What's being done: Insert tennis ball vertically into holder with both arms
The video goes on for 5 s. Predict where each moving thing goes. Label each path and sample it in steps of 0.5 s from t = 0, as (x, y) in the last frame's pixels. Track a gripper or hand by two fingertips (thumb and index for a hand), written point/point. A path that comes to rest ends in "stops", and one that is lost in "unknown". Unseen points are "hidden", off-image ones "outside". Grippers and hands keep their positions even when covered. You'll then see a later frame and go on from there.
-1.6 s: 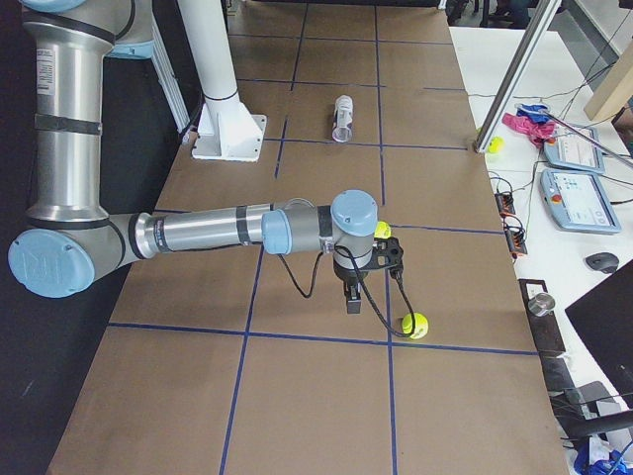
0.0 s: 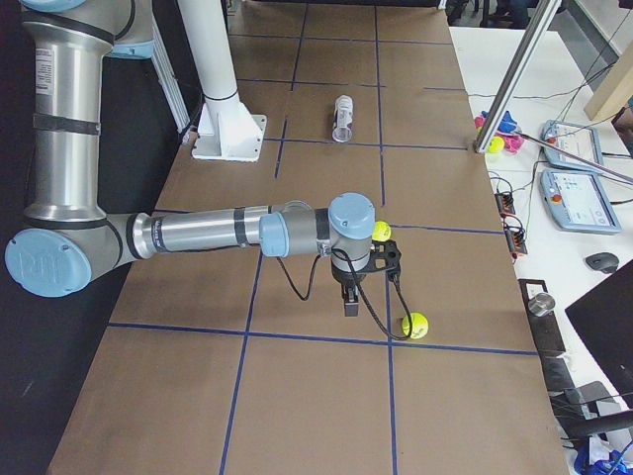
long metal reacher stick: (568, 155) (568, 169) stops
robot's left gripper: outside/(344, 0) outside/(344, 1) (362, 9)/(352, 15) (373, 29)/(356, 32) (360, 69)/(340, 73) (357, 88)/(336, 93) (359, 98)/(337, 102) (355, 112)/(333, 114) (350, 120)/(328, 121) (353, 122)/(332, 124) (353, 123)/(332, 126)
robot's right gripper: (346, 277)/(350, 311) (347, 272)/(350, 305) (347, 265)/(351, 297) (347, 261)/(352, 293) stops

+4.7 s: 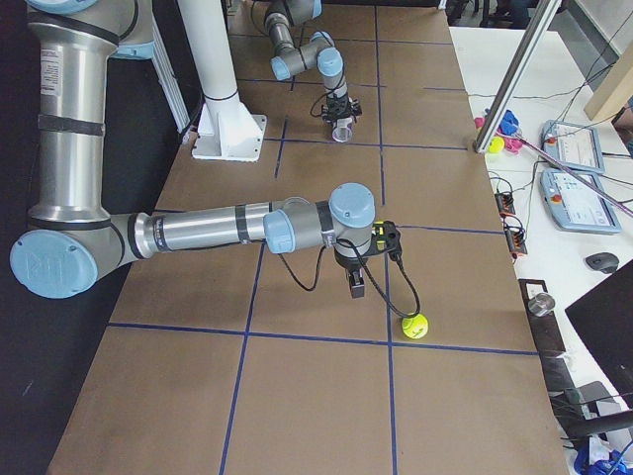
clear tennis ball can: (342, 119) (342, 119) (342, 119) (342, 119) (342, 119) (342, 119) (345, 119) (349, 120) (350, 108) (350, 96) (351, 106)
human hand: outside outside outside outside (623, 235)/(617, 224) (608, 263)/(596, 254) (605, 272)/(593, 264) (606, 274)/(596, 268) (605, 273)/(595, 267) stops
robot's left gripper: (353, 123)/(332, 126) (352, 124)/(331, 127) (351, 127)/(330, 130) (351, 128)/(330, 131) (351, 130)/(331, 132) (351, 131)/(331, 133) (350, 133)/(334, 135) (359, 132)/(344, 136) (369, 107)/(354, 114) (364, 90)/(348, 95) (362, 97)/(348, 103)
robot's right gripper: (348, 260)/(355, 291) (348, 260)/(355, 291) (348, 260)/(355, 291) (347, 259)/(355, 291) (347, 259)/(354, 290) (347, 259)/(354, 291) (347, 259)/(354, 290) (347, 258)/(354, 290) (348, 257)/(356, 288) (360, 238)/(368, 268) (371, 221)/(379, 248)

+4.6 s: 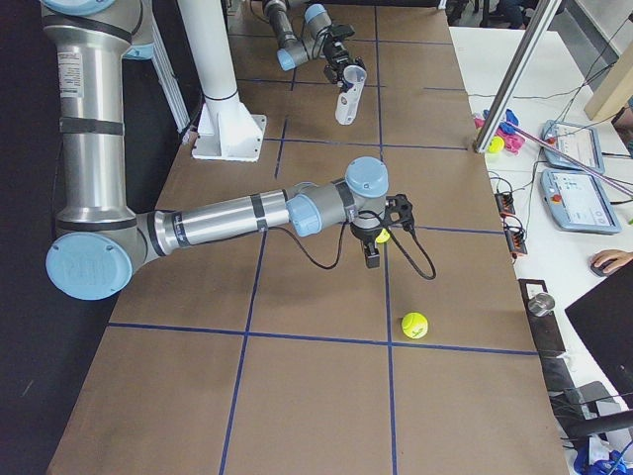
clear tennis ball can: (350, 95) (351, 107) (347, 112) (342, 117) stops
yellow tennis ball: (380, 232) (380, 232) (380, 232) (380, 232) (380, 232) (380, 232) (380, 232) (380, 232) (380, 232) (382, 219) (385, 206)
robot's left gripper: (363, 90)/(348, 95) (362, 98)/(349, 104) (357, 106)/(344, 112) (352, 111)/(339, 117) stops
robot's right gripper: (361, 235)/(370, 265) (372, 220)/(380, 247) (375, 216)/(382, 242) (374, 216)/(381, 242) (373, 212)/(381, 238) (374, 207)/(381, 231) (380, 208)/(387, 230) (383, 211)/(391, 232) (377, 218)/(386, 238) (375, 224)/(383, 242) (382, 205)/(388, 219)

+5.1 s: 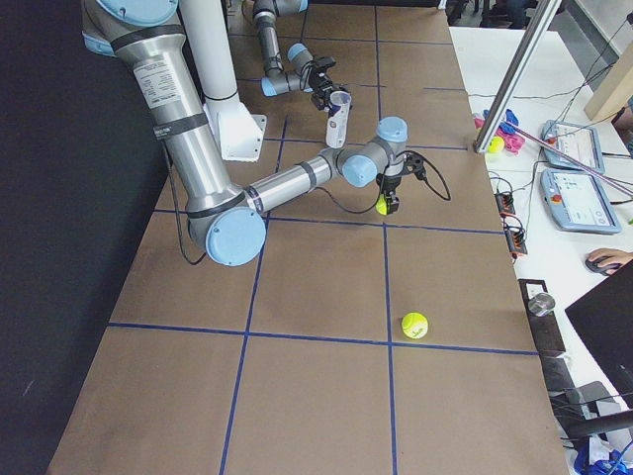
yellow tennis ball: (386, 204) (372, 149) (358, 94) (348, 82) (340, 102) (333, 140) stops
human hand: (598, 268)/(587, 260) (599, 270)/(588, 262) (600, 271)/(588, 263) (607, 266)/(594, 259) (612, 261)/(598, 255) outside outside outside outside outside outside
robot's right gripper: (383, 196)/(388, 210) (374, 132)/(375, 148) (360, 85)/(358, 102) (348, 74)/(346, 91) (344, 80)/(342, 96) (341, 78)/(338, 101) (354, 97)/(352, 120) (397, 177)/(399, 200) (426, 247)/(427, 272) (431, 292)/(431, 318) (426, 306)/(426, 332)

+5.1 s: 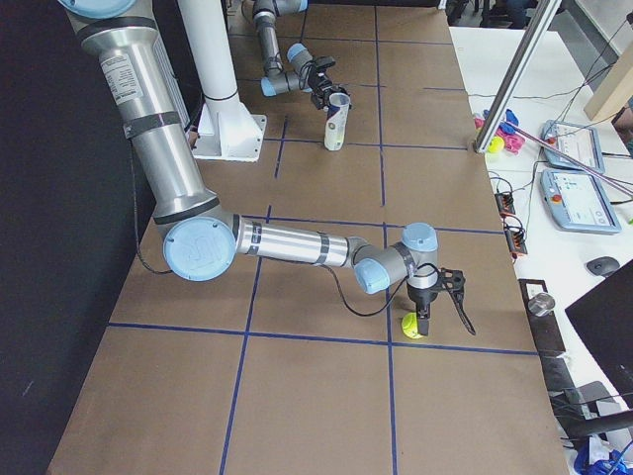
yellow tennis ball: (414, 326) (418, 313) (422, 301) (404, 243) (367, 149) (348, 109) (334, 85) (338, 85) (337, 108) (335, 126) (335, 126)
robot's right gripper: (425, 307)/(424, 333) (415, 314)/(416, 337) (418, 313)/(419, 330) (417, 235)/(416, 252) (369, 138)/(364, 154) (343, 93)/(337, 108) (338, 81)/(331, 96) (342, 81)/(335, 96) (343, 81)/(337, 96) (344, 78)/(336, 97) (352, 78)/(343, 99)

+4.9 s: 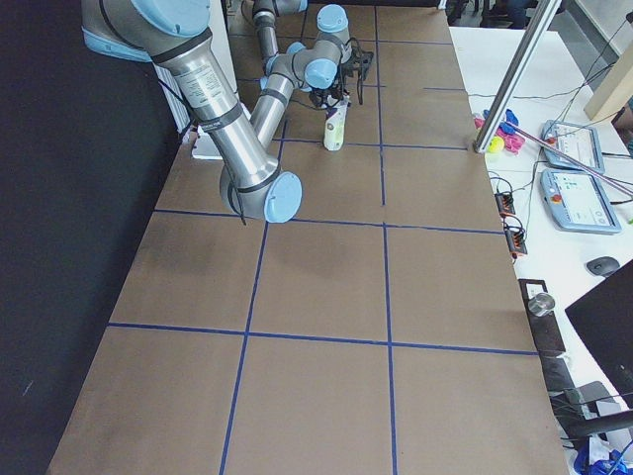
robot's left gripper: (349, 107)/(331, 114) (348, 92)/(329, 97) (356, 77)/(337, 82) (385, 66)/(372, 72) (403, 54)/(395, 60) (404, 27)/(398, 38) (394, 4)/(388, 14) outside outside outside outside
robot's right gripper: (350, 78)/(341, 98) (360, 79)/(350, 101) (371, 96)/(363, 118) (392, 134)/(387, 157) (412, 180)/(411, 206) (423, 222)/(427, 251) (420, 257)/(426, 288) (409, 278)/(418, 311) (392, 298)/(398, 333) (381, 306)/(387, 341) (372, 304)/(376, 338)

